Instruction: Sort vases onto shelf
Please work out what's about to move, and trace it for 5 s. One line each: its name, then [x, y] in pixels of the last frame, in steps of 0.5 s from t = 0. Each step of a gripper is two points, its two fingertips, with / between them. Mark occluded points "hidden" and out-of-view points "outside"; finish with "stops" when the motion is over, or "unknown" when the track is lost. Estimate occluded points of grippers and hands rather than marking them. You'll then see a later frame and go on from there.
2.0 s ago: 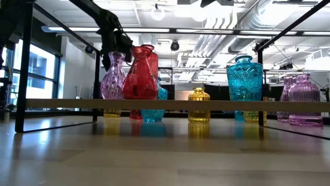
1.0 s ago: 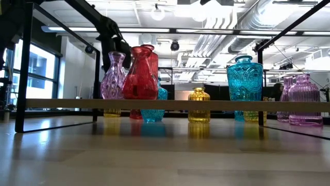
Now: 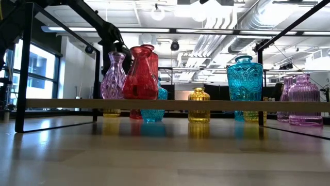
tapered yellow glass vase: [112, 102] [113, 91] [119, 56] [147, 43] [175, 30] [185, 39] [186, 57] [186, 70] [186, 75] stops
robot's left gripper: [111, 94]/[111, 93] [110, 81]/[110, 81] [114, 45]/[114, 45] [143, 9]/[143, 8] [166, 17]/[165, 15] [175, 22]/[174, 20] [172, 43]/[172, 42] [175, 49]/[174, 48] [176, 59]/[175, 58] [175, 60]/[174, 58] [177, 57]/[174, 52]
robot's right gripper: [200, 4]/[200, 4] [200, 4]/[200, 4] [200, 4]/[200, 4] [201, 7]/[201, 7] [208, 12]/[208, 12] [216, 11]/[216, 11] [216, 11]/[216, 11] [217, 11]/[217, 11] [219, 12]/[219, 12] stops

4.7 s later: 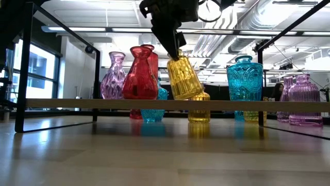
robot's left gripper: [175, 60]/[174, 57] [176, 58]/[174, 54] [180, 52]/[178, 48] [182, 37]/[181, 33] outside outside [116, 5]/[117, 3] [115, 18]/[116, 16] stops
robot's right gripper: [220, 12]/[220, 12] [219, 12]/[219, 12] [220, 12]/[220, 12] [218, 10]/[218, 10] [217, 34]/[217, 34] [182, 27]/[182, 27] [164, 43]/[164, 43] [195, 57]/[195, 57] [205, 70]/[205, 70] [194, 68]/[195, 68] [192, 74]/[192, 74]

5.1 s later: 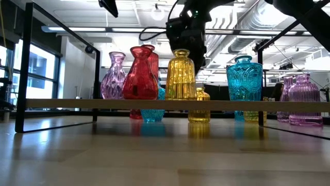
cylindrical yellow glass vase: [199, 105] [199, 105] [189, 105] [182, 105] [182, 105] [183, 105] [184, 105] [184, 105] [182, 105] [179, 105] [181, 88]
robot's right gripper: [194, 76]/[194, 77] [196, 76]/[198, 80] [199, 91]/[202, 95] [188, 84]/[191, 88] [181, 87]/[185, 90] [181, 90]/[186, 93] [182, 87]/[187, 90] [183, 90]/[186, 93] [181, 92]/[184, 94] [184, 97]/[185, 97] [185, 84]/[185, 84]

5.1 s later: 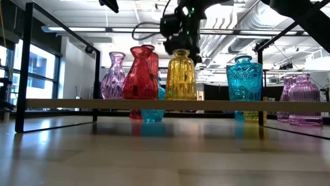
cylindrical yellow glass vase: [181, 84] [183, 44] [183, 7] [181, 1] [181, 30] [180, 59] [180, 63] [182, 69] stops
robot's right gripper: [186, 78]/[186, 78] [189, 35]/[189, 36] outside outside [184, 7]/[184, 7] [186, 42]/[186, 42] [186, 46]/[186, 46] [186, 44]/[187, 46] [186, 43]/[188, 45] [183, 36]/[186, 39] outside

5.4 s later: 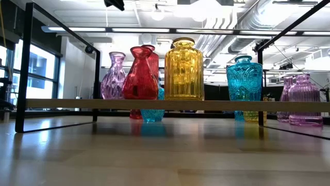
narrow-necked pink glass vase: [288, 100] [288, 100] [288, 100] [288, 100] [288, 100] [288, 100] [288, 100] [286, 100] [281, 100] stops
robot's left gripper: [123, 11]/[123, 7] [138, 25]/[139, 22] [134, 54]/[135, 51] [143, 69]/[144, 67] [160, 52]/[161, 49] [167, 41]/[168, 38] [169, 39]/[169, 36] [162, 30]/[163, 27] [160, 27]/[161, 24] stops
robot's right gripper: outside [205, 5]/[205, 5] [211, 17]/[211, 17] [217, 29]/[217, 29] [254, 61]/[254, 61] [282, 66]/[282, 66] [288, 68]/[292, 68] [290, 72]/[296, 72] [288, 75]/[294, 75] [282, 72]/[288, 72] [280, 74]/[287, 74]

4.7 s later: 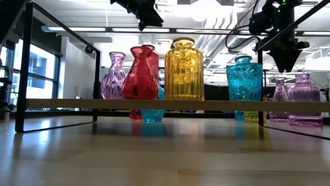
narrow-necked pink glass vase: [280, 100] [280, 100] [280, 100] [278, 100] [273, 100] [272, 100] [272, 100] [271, 100] [271, 100] [271, 100] [277, 95]
robot's right gripper: [281, 73]/[287, 73] [279, 74]/[287, 74] [276, 74]/[285, 74] [275, 83]/[283, 82] [268, 83]/[276, 82] [265, 83]/[277, 82] [261, 87]/[274, 86] [264, 88]/[274, 87] [266, 88]/[272, 87] [266, 86]/[273, 86] [273, 80]/[280, 79]

